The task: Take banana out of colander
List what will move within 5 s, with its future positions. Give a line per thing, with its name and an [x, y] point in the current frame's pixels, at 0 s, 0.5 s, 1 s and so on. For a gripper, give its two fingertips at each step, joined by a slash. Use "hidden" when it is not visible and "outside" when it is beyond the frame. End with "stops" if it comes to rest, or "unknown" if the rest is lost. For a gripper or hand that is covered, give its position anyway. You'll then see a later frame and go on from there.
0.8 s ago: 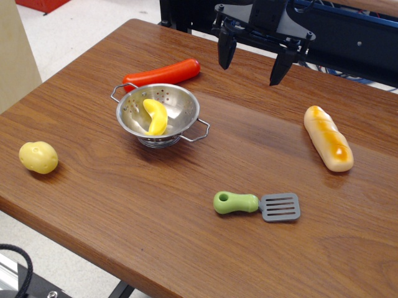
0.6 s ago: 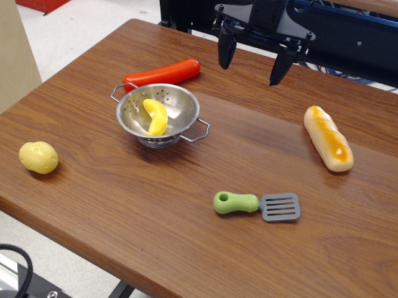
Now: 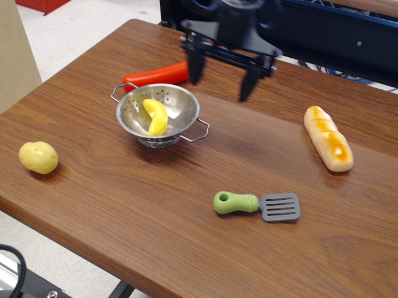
yellow toy banana: [156, 117] [156, 117] [156, 117] [156, 118] [155, 119] [154, 115] [185, 83] [225, 83] [246, 95] [250, 101] [248, 102]
black robot gripper: [194, 84]/[242, 101] [145, 93]/[191, 109] [119, 100]/[165, 116] [128, 107]/[172, 121] [136, 119]/[169, 129] [143, 123]/[167, 129] [175, 91]/[199, 97] [214, 91]/[239, 96] [232, 100]/[261, 103] [232, 97]/[270, 99] [228, 81]/[274, 83]

